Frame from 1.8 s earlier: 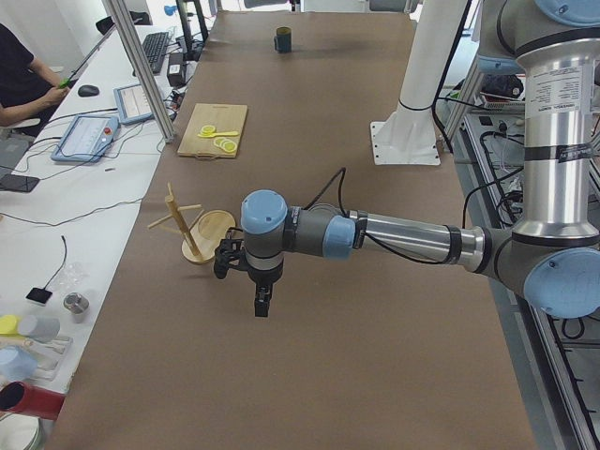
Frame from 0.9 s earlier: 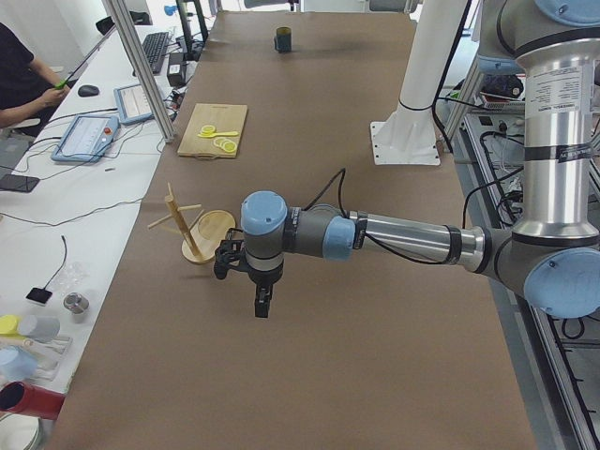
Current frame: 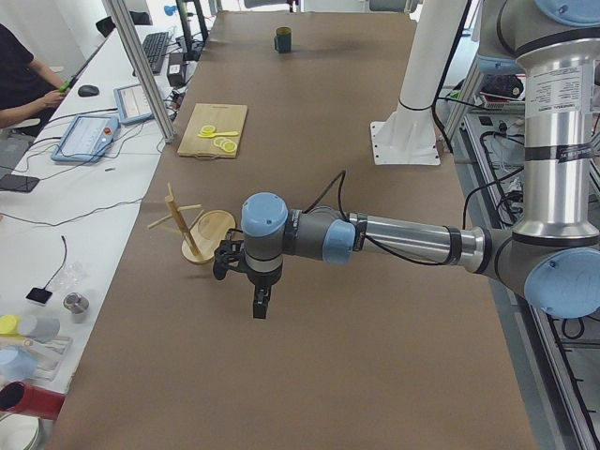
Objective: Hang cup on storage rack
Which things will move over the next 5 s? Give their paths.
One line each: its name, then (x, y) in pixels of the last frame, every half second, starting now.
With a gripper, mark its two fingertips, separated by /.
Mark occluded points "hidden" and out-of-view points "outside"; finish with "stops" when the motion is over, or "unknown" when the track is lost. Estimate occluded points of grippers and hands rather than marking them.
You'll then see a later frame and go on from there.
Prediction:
dark teal cup with yellow interior: (283, 39) (283, 39) (283, 39) (283, 39) (276, 36) (263, 29) (251, 25) (264, 73) (277, 118) (279, 126) (282, 133)
robot's right gripper: (291, 12)/(296, 4) (286, 16)/(293, 9) (284, 28)/(292, 22) (284, 33)/(292, 27) (285, 34)/(287, 33) (273, 21)/(274, 20) (254, 19)/(255, 19) (257, 69)/(257, 68) (276, 111)/(275, 111) (281, 124)/(280, 123) (284, 128)/(283, 126)

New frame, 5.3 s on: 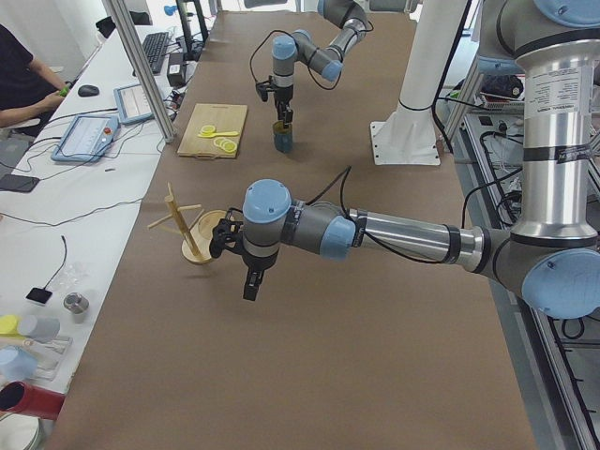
dark teal cup with yellow interior: (283, 137) hidden hidden hidden hidden hidden (283, 137) (282, 136) (281, 134) (277, 122) (272, 109)
robot's left gripper: (251, 294)/(261, 263) (251, 233)/(267, 205) (251, 175)/(272, 155) (249, 155)/(269, 144) (263, 158)/(283, 149) (278, 151)/(296, 143) (279, 143)/(297, 136) (280, 143)/(295, 137) (280, 144)/(288, 141) (280, 139)/(284, 137) (278, 122)/(282, 119)
robot's right gripper: (286, 130)/(282, 122) (277, 109)/(273, 100) (260, 69)/(262, 62) (257, 55)/(263, 46) stops

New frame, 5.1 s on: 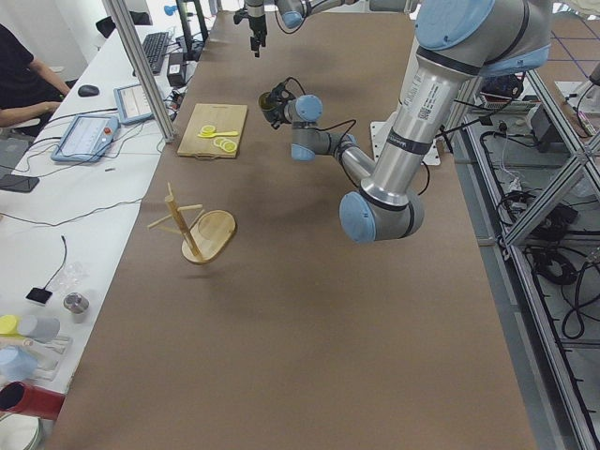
dark teal cup with yellow interior: (271, 106) (237, 104) (203, 101) (200, 121) (198, 140) (192, 144) (187, 148) (182, 156) (178, 163) (177, 169) (177, 176)
robot's left gripper: (275, 119)/(278, 115) (248, 108)/(250, 103) (220, 111)/(219, 105) (217, 128)/(215, 122) (219, 149)/(217, 144) (211, 147)/(209, 143) (204, 151)/(202, 147) (199, 159)/(197, 156) (196, 164)/(194, 161) (195, 169)/(192, 166) (195, 177)/(192, 174)

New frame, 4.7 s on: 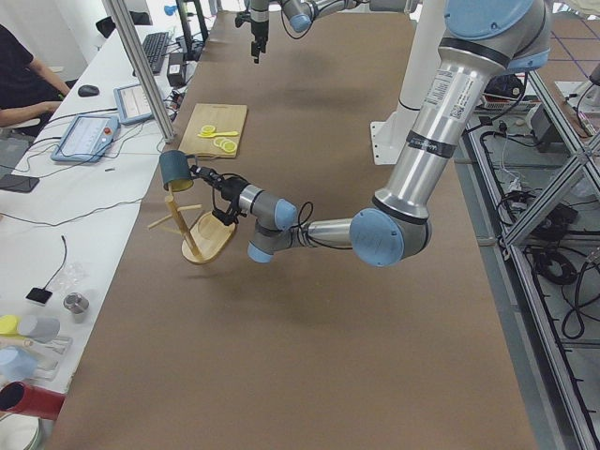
dark teal cup with yellow interior: (176, 171) (178, 179) (179, 186) (181, 190) (174, 193) stops
robot's left gripper: (194, 171)/(192, 168) (196, 180)/(193, 178) (198, 186)/(195, 184) (199, 190)/(196, 188) (204, 192)/(195, 185) (212, 188)/(199, 179) (223, 187)/(211, 177) (232, 178)/(226, 160) (222, 181)/(225, 154) (198, 196)/(208, 161) (163, 223)/(168, 187)
robot's right gripper: (257, 65)/(263, 54) (258, 66)/(264, 56) (258, 67)/(264, 56) (258, 67)/(264, 57) (259, 67)/(264, 57) (259, 67)/(265, 56) (262, 65)/(268, 54) (268, 52)/(273, 41) (279, 37)/(282, 26) (289, 28)/(291, 18) (291, 27)/(292, 18)

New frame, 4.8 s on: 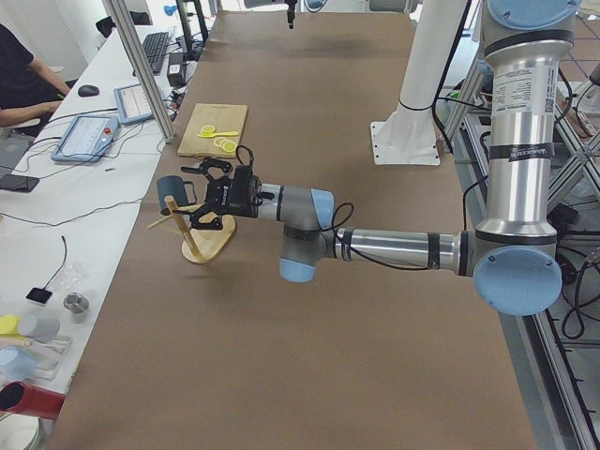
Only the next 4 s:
robot's left gripper: (173, 210)/(181, 171) (151, 260)/(157, 233) (155, 306)/(169, 283) (194, 306)/(206, 279) (226, 297)/(233, 268) (237, 302)/(247, 272) (244, 318)/(254, 286) stops
robot's right gripper: (291, 27)/(292, 18) (289, 23)/(291, 15) (286, 14)/(289, 7) (284, 7)/outside stops

